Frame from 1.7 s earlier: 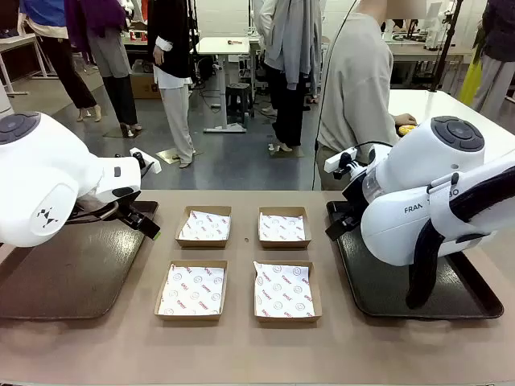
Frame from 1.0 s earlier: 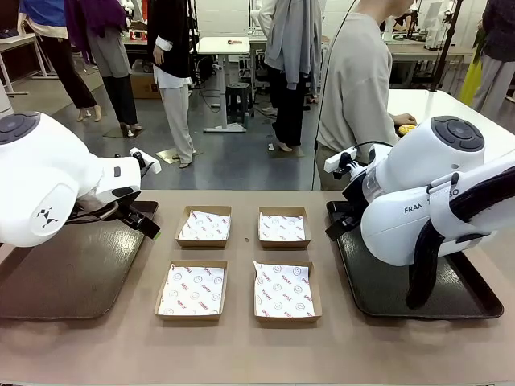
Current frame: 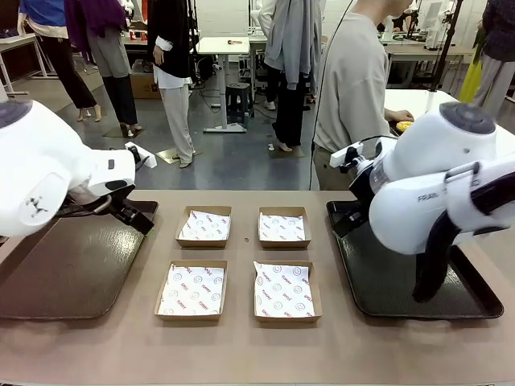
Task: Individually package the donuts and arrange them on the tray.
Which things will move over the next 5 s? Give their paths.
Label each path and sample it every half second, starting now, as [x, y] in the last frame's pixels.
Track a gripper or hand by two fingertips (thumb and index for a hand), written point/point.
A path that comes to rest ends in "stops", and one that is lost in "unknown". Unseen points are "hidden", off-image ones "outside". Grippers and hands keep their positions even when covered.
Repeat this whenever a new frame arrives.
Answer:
small black serving tray: [406, 136] [405, 131] [396, 128] [367, 128] [319, 130] [275, 136] [257, 146] [252, 152] [247, 159] [246, 161] [253, 156]
purple donut with white drizzle: hidden hidden [381, 126] [343, 120] [297, 118] [258, 121] [242, 130] [236, 136] [229, 142] [227, 144] [233, 139]
red glazed donut: hidden hidden [406, 132] [361, 129] [303, 128] [256, 132] [235, 142] [229, 150] [223, 157] [221, 159] [228, 154]
yellow sprinkled donut: [408, 127] [400, 123] [388, 118] [364, 116] [327, 119] [291, 125] [278, 134] [273, 140] [268, 145] [267, 146] [272, 142]
chocolate sprinkled donut: hidden hidden [415, 122] [384, 125] [335, 129] [291, 136] [274, 147] [270, 154] [267, 161] [266, 163] [272, 158]
hand on the left: outside outside [394, 134]/[396, 142] [335, 126]/[334, 135] [277, 120]/[271, 129] [232, 125]/[224, 131] [212, 135]/[204, 141] [203, 143]/[195, 148] [195, 150]/[187, 156] [192, 152]/[183, 159] [198, 148]/[191, 154]
hand on the right: [405, 119]/[414, 121] [404, 116]/[413, 117] [402, 113]/[411, 114] [390, 117]/[398, 118] [356, 126]/[366, 129] [320, 134]/[329, 138] [307, 145]/[317, 150] [305, 150]/[315, 155] [302, 156]/[312, 160] [301, 157]/[312, 161] [307, 153]/[317, 157]
robot's left gripper: [150, 233]/[124, 216] [116, 235]/[88, 218] [102, 239]/[75, 222] [109, 236]/[84, 228] [79, 196]/[75, 221] [31, 187]/[33, 223] [2, 193]/[12, 231] outside/[8, 230] stops
robot's right gripper: [364, 216]/[336, 234] [410, 223]/[378, 241] [420, 236]/[388, 254] [418, 236]/[387, 235] [459, 218]/[453, 185] [502, 242]/[510, 206] outside stops

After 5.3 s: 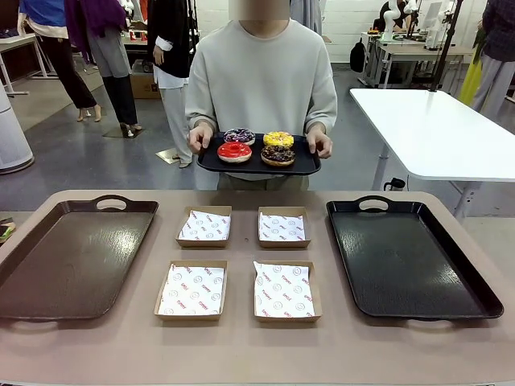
red glazed donut: [234, 152] [240, 150] [241, 148] stops
robot's right gripper: outside outside outside [441, 168]/[422, 130] [380, 171]/[347, 151] [358, 187]/[322, 174] [359, 195]/[323, 183] [358, 196]/[322, 184] [343, 202]/[307, 192] [325, 210]/[291, 206] [322, 213]/[290, 209]

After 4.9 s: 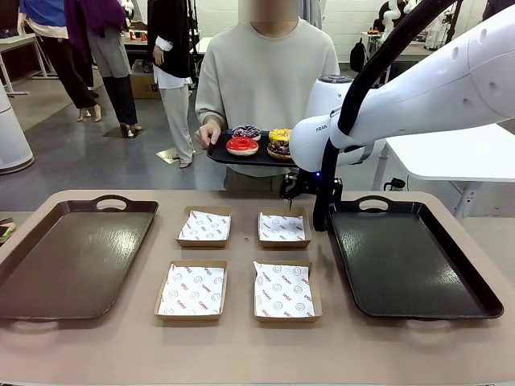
purple donut with white drizzle: [246, 133] [246, 134] [246, 134] [245, 134] [245, 134] [245, 133] [245, 129] [245, 126] [244, 128] [251, 137] [264, 150]
paper-lined cardboard box: [284, 228] [284, 228] [284, 228] [285, 228] [287, 228] [289, 224] [293, 204] [296, 184] stops
hand on the left: [213, 142]/[206, 147] [213, 143]/[206, 147] [213, 143]/[205, 148] [212, 143]/[205, 148] [212, 143]/[205, 148] [212, 142]/[204, 147] [212, 138]/[204, 144] [212, 134]/[204, 141] [224, 124]/[231, 119] [241, 128]/[257, 121] [258, 143]/[276, 142]
robot's right gripper: [322, 212]/[289, 209] [323, 216]/[291, 215] [322, 220]/[293, 220] [317, 224]/[297, 224] [308, 224]/[305, 224] [309, 221]/[309, 221] [321, 182]/[320, 182] [324, 170]/[323, 170] stops

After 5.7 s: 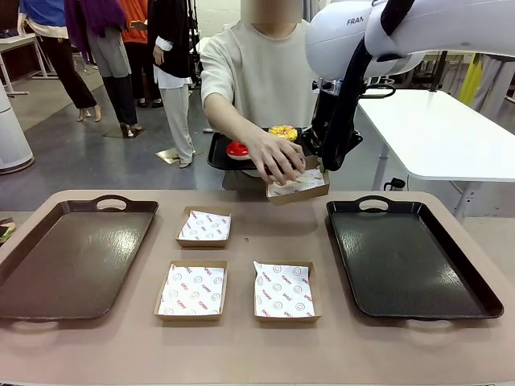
small black serving tray: [265, 150] [266, 150] [261, 151] [254, 152] [256, 150] [259, 148] [263, 146] [269, 145] stops
purple donut with white drizzle: [283, 168] [291, 179] [308, 179] [328, 176] [351, 184] [373, 195] [396, 206] stops
red glazed donut: [241, 150] [243, 151] [238, 151] [230, 150] [231, 149] [235, 147] [238, 145] [245, 143] stops
yellow sprinkled donut: [282, 133] [284, 134] [279, 136] [272, 138] [273, 137] [277, 135] [281, 133] [286, 132] stops
chocolate sprinkled donut: [285, 149] [286, 150] [280, 151] [273, 151] [274, 150] [278, 148] [282, 146] [287, 146] stops
paper-lined cardboard box: [297, 181] [297, 182] [313, 180] [334, 177] [357, 186] [381, 197] [405, 207] stops
hand on the left: [281, 163]/[303, 170] [268, 151]/[290, 154] [239, 147]/[249, 151] [205, 146]/[202, 152] [201, 143]/[195, 150] [205, 141]/[199, 147] [208, 138]/[202, 145] [214, 137]/[209, 143] stops
hand on the right: outside outside outside [310, 142]/[302, 150] [313, 142]/[305, 148] [318, 141]/[310, 147] [322, 140]/[314, 146] [327, 139]/[319, 145] stops
robot's left gripper: outside/[7, 232] outside/[7, 232] outside/[7, 232] [20, 190]/[21, 224] [90, 179]/[68, 201] [144, 186]/[114, 196] [168, 200]/[137, 199] [183, 219]/[152, 216] [194, 225]/[163, 222] stops
robot's right gripper: [323, 171]/[323, 171] [323, 171]/[323, 171] [323, 171]/[323, 171] [344, 170]/[344, 170] [414, 171]/[413, 171] [430, 195]/[430, 195] [428, 199]/[428, 199] stops

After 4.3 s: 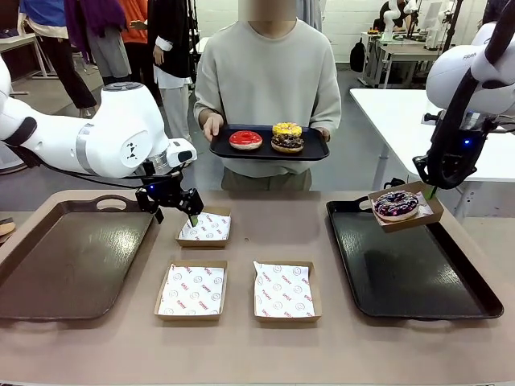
purple donut with white drizzle: [396, 206] [396, 206] [389, 210] [382, 210] [378, 211] [378, 216] [379, 218] [380, 222] stops
paper-lined cardboard box: [405, 207] [405, 207] [396, 211] [389, 211] [386, 212] [386, 217] [386, 220] [388, 224] stops
robot's left gripper: [194, 225]/[163, 222] [194, 225]/[163, 222] [194, 223]/[162, 220] [192, 221]/[159, 219] [191, 221]/[159, 220] [193, 221]/[161, 221] [195, 223]/[164, 223] [186, 228]/[178, 228] [185, 229]/[181, 229] [184, 228]/[183, 228] [188, 221]/[187, 221]
robot's right gripper: [429, 198]/[428, 198] [429, 198]/[428, 197] [420, 201]/[419, 200] [411, 202]/[411, 202] [404, 205]/[404, 205] [405, 211]/[405, 211] [406, 212]/[406, 212] [424, 212]/[392, 208] [424, 212]/[393, 209] [427, 211]/[394, 207] [437, 209]/[405, 196]

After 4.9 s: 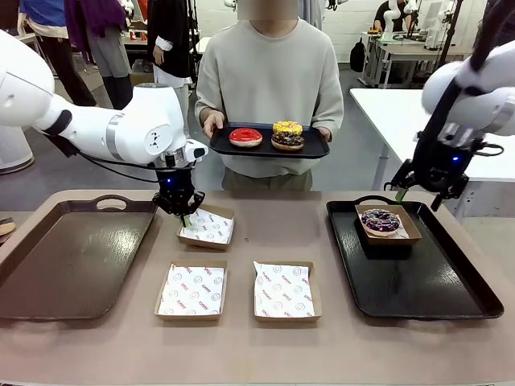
red glazed donut: [245, 138] [246, 139] [246, 139] [247, 140] [252, 150] [249, 167] [246, 175] [248, 175] [248, 175] [248, 175] [232, 171]
yellow sprinkled donut: [287, 129] [288, 130] [288, 130] [287, 131] [287, 131] [287, 131] [286, 132] [284, 133] [279, 134] [276, 133] [280, 131]
paper-lined cardboard box: [207, 227] [221, 201] [236, 181] [242, 174] [243, 174] [243, 175] [243, 176] [243, 176] [243, 176] [243, 176] [227, 172]
hand on the left: [220, 127]/[210, 136] outside [237, 136]/[259, 132] [237, 138]/[260, 136] [238, 149]/[267, 148] [230, 166]/[265, 170] outside outside outside [205, 135]/[200, 141] [209, 133]/[203, 139]
hand on the right: [328, 138]/[320, 142] [329, 138]/[321, 143] [328, 139]/[320, 144] [327, 139]/[319, 144] [327, 139]/[319, 145] [328, 140]/[320, 145] [327, 140]/[319, 145] [324, 141]/[316, 145] [319, 140]/[311, 146] [315, 139]/[307, 144] [319, 138]/[311, 143]
robot's left gripper: [186, 225]/[185, 225] [198, 200]/[198, 200] [211, 175]/[211, 175] [219, 170]/[218, 170] stops
robot's right gripper: [432, 210]/[399, 201] [491, 196]/[472, 164] outside outside/[513, 206] [512, 240]/[511, 208] [513, 240]/[512, 208] [512, 240]/[512, 208] [512, 240]/[512, 208] [512, 240]/[512, 208] [512, 240]/[512, 208] [510, 236]/[507, 204]

